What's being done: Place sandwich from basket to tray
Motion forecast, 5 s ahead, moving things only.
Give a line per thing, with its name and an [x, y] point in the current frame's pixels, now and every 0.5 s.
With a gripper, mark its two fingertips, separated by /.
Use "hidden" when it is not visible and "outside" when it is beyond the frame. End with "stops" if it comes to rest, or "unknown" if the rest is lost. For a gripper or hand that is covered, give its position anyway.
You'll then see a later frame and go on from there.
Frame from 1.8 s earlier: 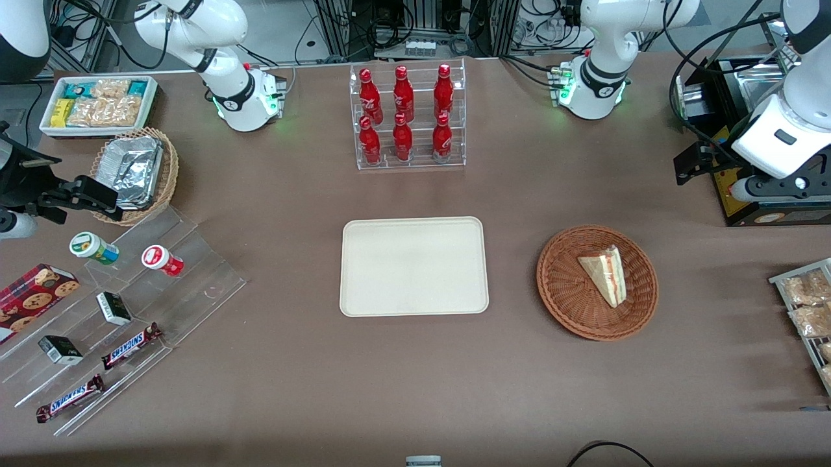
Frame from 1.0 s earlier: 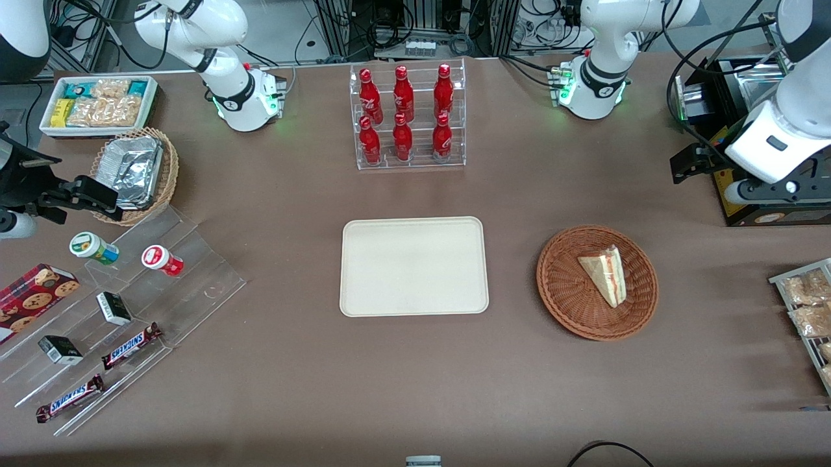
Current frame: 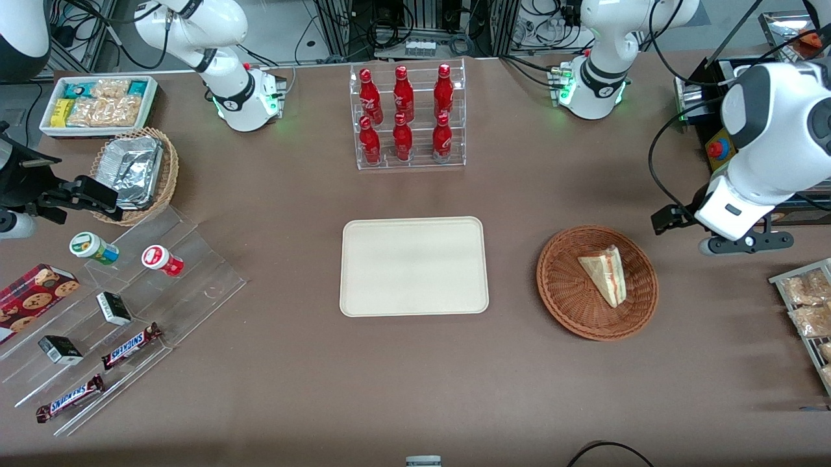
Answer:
gripper: [658, 230]/[703, 226] [647, 240]/[688, 231] [622, 250]/[659, 241] [603, 262]/[638, 250] [603, 269]/[637, 256] [600, 267]/[632, 253] [595, 266]/[626, 253] [601, 263]/[614, 257] [605, 261]/[611, 258] [612, 260]/[616, 258] [612, 259]/[617, 257]

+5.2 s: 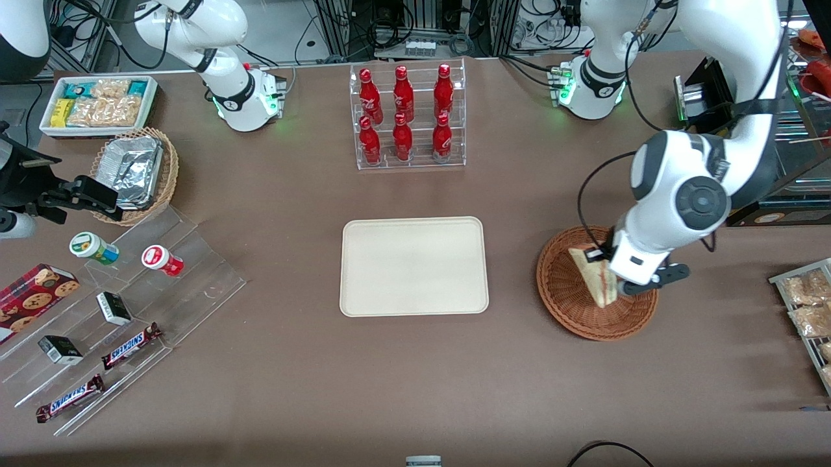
wrapped triangular sandwich: [597, 274] [559, 270] [519, 267] [484, 264] [470, 264] [456, 263] [445, 262] stops
gripper: [598, 257]/[603, 255] [560, 247]/[565, 246] [520, 237]/[525, 237] [479, 241]/[484, 241] [453, 238]/[458, 238] [449, 244]/[454, 245] [448, 246]/[453, 247] [440, 245]/[461, 248] [434, 246]/[468, 249] [436, 250]/[472, 252] [451, 255]/[489, 255]

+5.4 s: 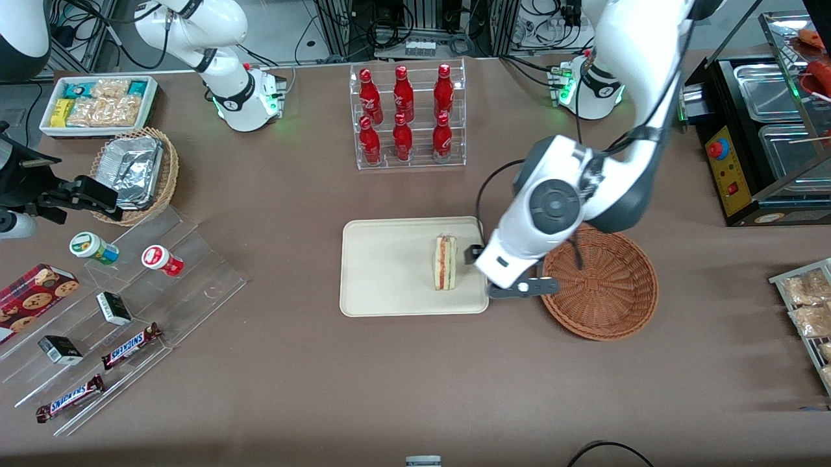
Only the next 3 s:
gripper: [478, 263]/[518, 259] [527, 266]/[570, 257] [577, 267]/[619, 255] [632, 244]/[676, 235] [633, 227]/[679, 222] [642, 212]/[691, 210] [647, 205]/[695, 202]

